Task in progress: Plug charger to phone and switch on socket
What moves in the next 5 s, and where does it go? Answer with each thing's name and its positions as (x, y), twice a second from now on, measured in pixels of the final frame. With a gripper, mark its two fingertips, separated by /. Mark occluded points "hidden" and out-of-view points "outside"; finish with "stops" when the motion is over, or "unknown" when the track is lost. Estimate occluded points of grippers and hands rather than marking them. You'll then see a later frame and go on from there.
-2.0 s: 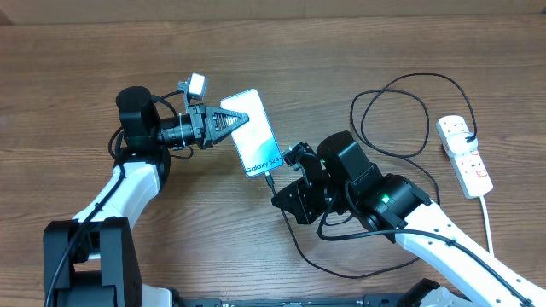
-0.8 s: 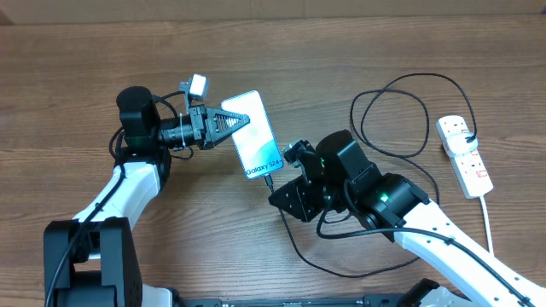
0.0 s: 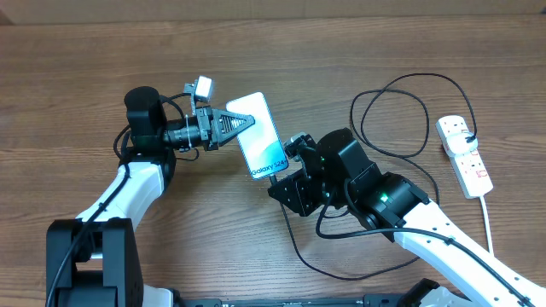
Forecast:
Galaxy smartphone with blue screen: (257, 136) (256, 132) (261, 133) (266, 134) (293, 142) (245, 158) (248, 182) (250, 181) (251, 180) (252, 177) (256, 176)
black charger cable plug: (273, 180) (273, 177) (276, 178) (280, 180) (320, 175) (253, 199) (249, 223) (250, 220) (252, 218) (253, 215) (255, 213)
robot's left gripper: (253, 123)/(253, 123) (252, 120)/(252, 120) (259, 120)/(259, 120) (265, 123)/(265, 123) (286, 133)/(286, 133) (244, 148)/(244, 148) (248, 172)/(251, 172) (242, 173)/(252, 172) (247, 170)/(260, 170) (239, 165)/(254, 164) (240, 151)/(256, 148)
robot's right gripper: (273, 191)/(281, 185) (273, 184)/(273, 184) (271, 185)/(271, 185) (270, 187)/(283, 181) (331, 161)/(370, 161) (336, 168)/(375, 171) stops

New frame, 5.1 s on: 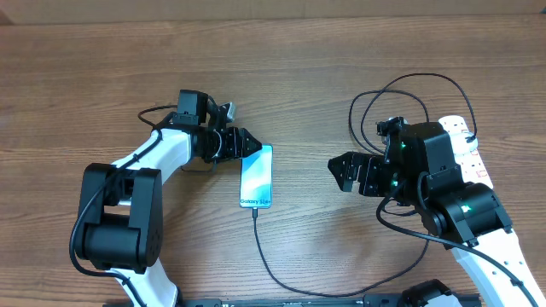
robot's left gripper: (243, 150)/(259, 147) (204, 138)/(231, 130) (124, 144)/(173, 149) (117, 174)/(172, 175) (116, 182)/(176, 183) stops
robot's right gripper: (334, 166)/(373, 168) (351, 164)/(365, 165) (450, 178)/(450, 178) (488, 148)/(488, 149) (488, 168)/(488, 168) (485, 157)/(485, 157) (478, 153)/(478, 153) (477, 154)/(477, 154) (471, 157)/(471, 157) (497, 134)/(517, 155) (489, 177)/(533, 218)

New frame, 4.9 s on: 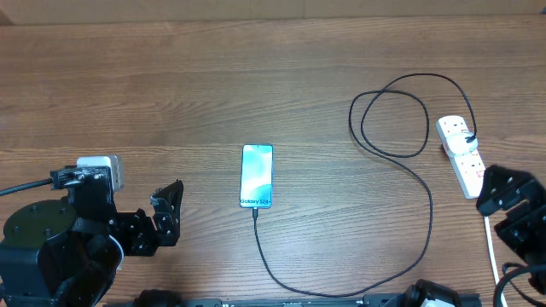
robot's left gripper: (117, 186)/(177, 186) (118, 186)/(177, 186) (118, 186)/(177, 186) (118, 186)/(177, 186) (118, 186)/(177, 186) (130, 193)/(182, 194) (144, 178)/(190, 182) (131, 182)/(178, 179) stops
robot's right gripper: (492, 176)/(537, 218) (432, 144)/(470, 159) (405, 166)/(439, 172) (407, 167)/(443, 175) (407, 167)/(443, 174) (407, 167)/(443, 175) (407, 167)/(443, 175) (407, 167)/(443, 175) (407, 167)/(443, 175) (405, 168)/(446, 174) (403, 170)/(449, 172)

